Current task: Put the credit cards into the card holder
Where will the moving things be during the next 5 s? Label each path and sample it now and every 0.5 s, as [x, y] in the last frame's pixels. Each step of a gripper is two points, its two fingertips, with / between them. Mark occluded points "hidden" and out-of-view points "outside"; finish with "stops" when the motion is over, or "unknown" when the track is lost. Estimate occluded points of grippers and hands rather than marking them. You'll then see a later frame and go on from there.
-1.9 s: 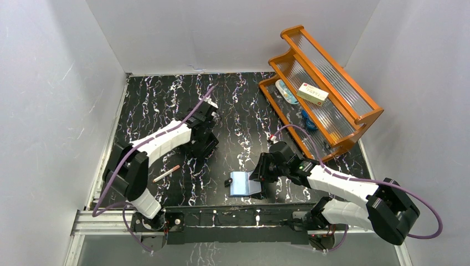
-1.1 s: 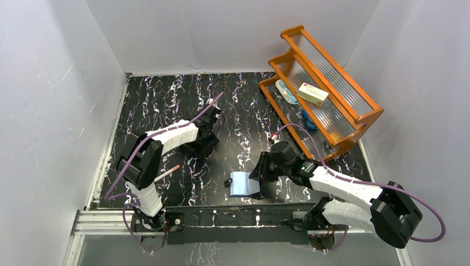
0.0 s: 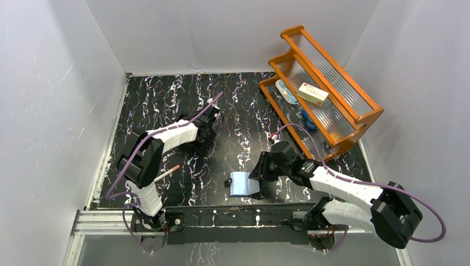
black card box: [194, 135] [194, 135] [194, 135] [194, 135] [190, 131] [187, 130] stops
robot's left gripper: [188, 129]/[190, 131] [186, 125]/[189, 128] [188, 126]/[188, 126] [182, 124]/[189, 130] [184, 127]/[186, 128] [184, 125]/[185, 126] [185, 123]/[185, 123] [184, 122]/[185, 123] [182, 123]/[185, 126] [184, 123]/[189, 125] [185, 123]/[191, 124]

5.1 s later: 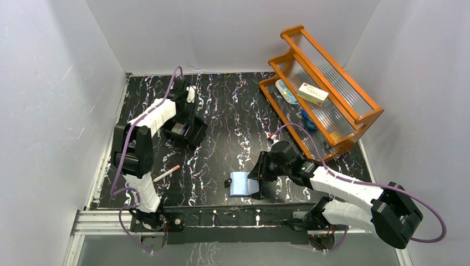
robot's left gripper: [185, 123]/[191, 124] [188, 126]/[194, 126] [190, 129]/[194, 129] [192, 131]/[195, 131] [193, 130]/[193, 130] [188, 124]/[188, 124] [187, 123]/[187, 123] [189, 127]/[190, 127] [191, 129]/[193, 130] [189, 130]/[193, 131] [192, 128]/[197, 129]

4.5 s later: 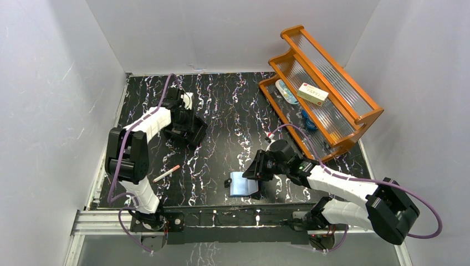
robot's left gripper: [188, 130]/[193, 131] [192, 129]/[196, 130] [194, 127]/[198, 127] [189, 128]/[195, 129] [191, 128]/[196, 129] [194, 128]/[199, 129] [192, 130]/[198, 131] [191, 129]/[197, 130] [195, 129]/[200, 129] [175, 121]/[185, 123] [179, 122]/[187, 125]

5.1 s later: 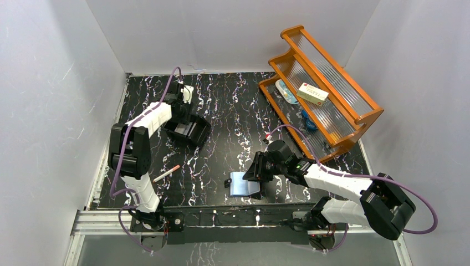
black card box: [188, 129] [193, 132] [197, 134] stops
robot's left gripper: [181, 121]/[188, 123] [184, 122]/[190, 123] [191, 123]/[193, 123] [197, 126]/[201, 126] [212, 135]/[214, 135] [208, 136]/[210, 136] [208, 137]/[210, 137] stops

